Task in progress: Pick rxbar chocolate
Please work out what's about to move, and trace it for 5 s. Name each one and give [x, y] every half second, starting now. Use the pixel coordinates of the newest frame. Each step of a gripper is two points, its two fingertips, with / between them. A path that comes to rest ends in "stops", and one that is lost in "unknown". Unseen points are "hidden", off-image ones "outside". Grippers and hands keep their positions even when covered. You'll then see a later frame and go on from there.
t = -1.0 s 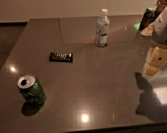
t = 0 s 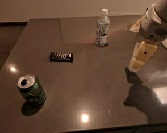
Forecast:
robot gripper: [132, 70]/[131, 29] [116, 65]/[117, 28] [102, 62]/[105, 30] [89, 62]/[94, 34] [80, 63]/[85, 38] [73, 64]/[78, 40] [70, 64]/[74, 42] [67, 64]/[71, 44] [64, 61]/[67, 53] [65, 60]/[66, 55] [65, 60]/[66, 55]

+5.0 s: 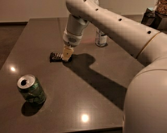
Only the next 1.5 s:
black chocolate RXBAR: [61, 58] [63, 55] [64, 53] [69, 58]
robot gripper: [65, 60]/[66, 55] [67, 54]/[67, 52] [65, 50]/[66, 48] [66, 45]/[65, 43]

